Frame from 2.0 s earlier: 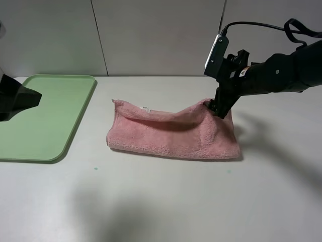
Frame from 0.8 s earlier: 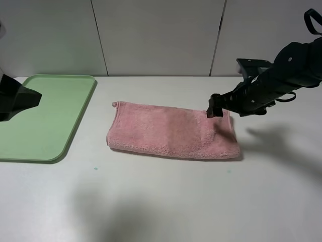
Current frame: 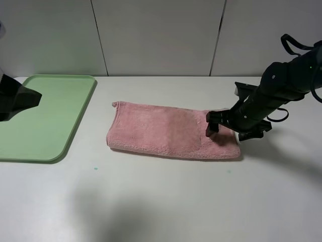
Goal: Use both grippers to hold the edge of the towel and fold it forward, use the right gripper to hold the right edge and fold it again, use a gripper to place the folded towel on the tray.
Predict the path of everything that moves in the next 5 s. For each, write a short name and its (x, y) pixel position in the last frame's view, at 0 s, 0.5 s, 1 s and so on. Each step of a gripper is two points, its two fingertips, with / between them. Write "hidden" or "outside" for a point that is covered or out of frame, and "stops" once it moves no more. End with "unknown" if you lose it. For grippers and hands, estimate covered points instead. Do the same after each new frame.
pink towel: (172, 132) (173, 132) (176, 132) (190, 133) (206, 135) (216, 136) (211, 134) (206, 133) (200, 132) (194, 132) (193, 133)
right gripper: (208, 136)/(240, 140) (212, 136)/(237, 139) (218, 139)/(226, 138) (233, 137)/(238, 136) (250, 136)/(254, 134) (258, 132)/(262, 130) (246, 123)/(250, 121) (234, 114)/(238, 112) (221, 109)/(225, 108) (206, 110)/(210, 108) (200, 119)/(204, 118)

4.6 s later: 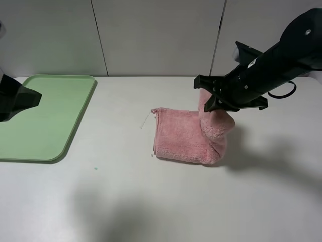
right gripper: (205, 111)/(209, 110) (199, 120)/(203, 119) (193, 129)/(197, 128) (187, 127)/(209, 130) (179, 121)/(211, 130) (162, 109)/(198, 123) (159, 100)/(184, 107) (199, 107)/(212, 109) (256, 122)/(263, 126) (292, 131)/(296, 137) outside

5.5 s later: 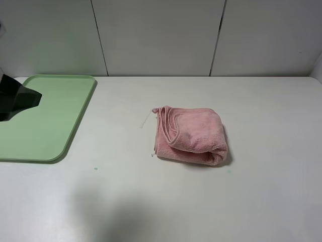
left gripper: (41, 98)/(40, 101) (41, 98)/(40, 101) (41, 98)/(40, 101) (41, 98)/(40, 101) (41, 98)/(40, 101) (60, 105)/(58, 109) (102, 100)/(78, 107) (144, 96)/(102, 108) (171, 105)/(132, 119) (182, 119)/(144, 129) (188, 125)/(152, 133)

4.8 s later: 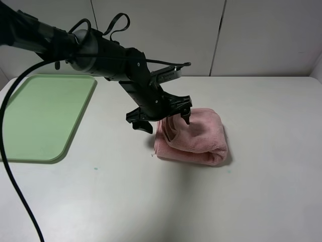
pink towel: (191, 136) (191, 136) (191, 136) (192, 137) (191, 137) (173, 132) (151, 127) (116, 123) (73, 123) (54, 124) (36, 126)
left gripper: (189, 124)/(152, 133) (188, 129)/(152, 134) (188, 133)/(152, 136) (184, 136)/(162, 137) (178, 137)/(169, 138) (161, 128)/(155, 129) (141, 117)/(135, 117) (106, 111)/(101, 111) (62, 111)/(56, 111) (40, 117)/(34, 117) (19, 123)/(13, 124)

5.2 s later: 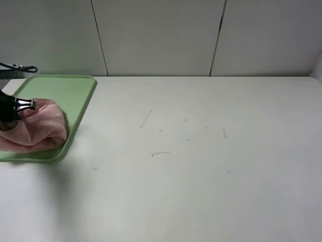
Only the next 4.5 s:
pink towel: (31, 126) (20, 133) (16, 133) stops
left gripper: (12, 125)/(6, 126) (3, 132)/(0, 133) (2, 129)/(0, 132) (15, 125)/(0, 128) (7, 121)/(0, 124) outside outside outside outside outside

